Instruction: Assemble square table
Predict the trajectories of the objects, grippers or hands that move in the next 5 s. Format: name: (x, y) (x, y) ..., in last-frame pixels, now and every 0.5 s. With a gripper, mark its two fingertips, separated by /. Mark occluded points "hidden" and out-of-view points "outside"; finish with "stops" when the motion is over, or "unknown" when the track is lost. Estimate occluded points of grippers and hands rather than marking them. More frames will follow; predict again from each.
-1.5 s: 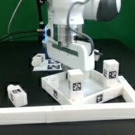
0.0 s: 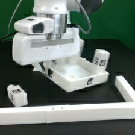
white square tabletop with two attached legs: (78, 71) (76, 72) (74, 73) (76, 75) (83, 80) (89, 84) (90, 85) (90, 86) (91, 88) stops
gripper: (48, 74)/(50, 74) (50, 79)/(51, 78) (72, 82)/(72, 81) (69, 84)/(69, 83) (87, 94)/(87, 93) (85, 95)/(84, 94) (94, 98)/(94, 97) (92, 100)/(91, 99) (92, 100)/(89, 89) (89, 90)/(94, 81) (55, 73)/(73, 66)

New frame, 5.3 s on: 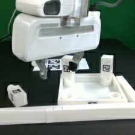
gripper: (48, 76)/(70, 70) (14, 70)/(40, 65) (2, 66)/(30, 62) outside/(26, 61) (4, 65)/(30, 63) (12, 63)/(36, 61) (17, 59)/(38, 58) (16, 60)/(36, 59) (20, 58)/(38, 58) (26, 57)/(42, 58) (27, 57)/(43, 58)

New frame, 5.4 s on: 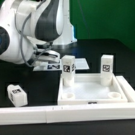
white table leg: (38, 60) (38, 60) (34, 60) (33, 60) (33, 62) (33, 65) (33, 69) (35, 72) (35, 72) (34, 71) (33, 71)
gripper: (30, 58)/(45, 59) (34, 58)/(41, 59) (29, 57)/(37, 58) (28, 59)/(36, 59) (29, 59)/(36, 60) (30, 61)/(37, 63) (28, 66)/(36, 67) (25, 65)/(39, 67) (25, 61)/(42, 62) (23, 70)/(41, 72) (25, 71)/(38, 73)

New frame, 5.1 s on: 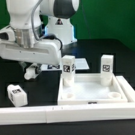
white table leg: (32, 71) (32, 70) (29, 70) (26, 70) (24, 70) (24, 70) (24, 70) (24, 70) (25, 71) stops
gripper: (28, 71)/(36, 72) (28, 71)/(36, 70) (25, 72)/(33, 70) (24, 71)/(30, 68) (26, 70)/(28, 67) (26, 70)/(25, 67) (29, 69)/(24, 66) (28, 69)/(22, 67) (31, 71)/(20, 66) (31, 67)/(29, 61) (32, 68)/(35, 62)

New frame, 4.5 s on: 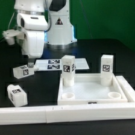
gripper: (31, 67)/(29, 61) (32, 68)/(35, 62) (19, 63)/(35, 59) (16, 63)/(37, 61) (15, 63)/(34, 64) (16, 63)/(29, 66) (16, 62)/(27, 65) (19, 62)/(28, 67) (18, 67)/(28, 70) (20, 68)/(29, 73) (22, 70)/(27, 72)

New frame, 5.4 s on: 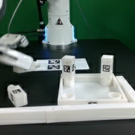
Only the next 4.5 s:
white table leg: (26, 66) (25, 61) (28, 56) (43, 53) (62, 55) (89, 59) (98, 60) (105, 64) (111, 70) (117, 76)
gripper: (23, 64)/(28, 65) (23, 61)/(29, 61) (25, 56)/(33, 55) (43, 51)/(53, 50) (52, 53)/(63, 52) (80, 57)/(92, 57) (87, 58)/(99, 58) (95, 60)/(107, 59) (106, 69)/(118, 69) (110, 74)/(122, 74)

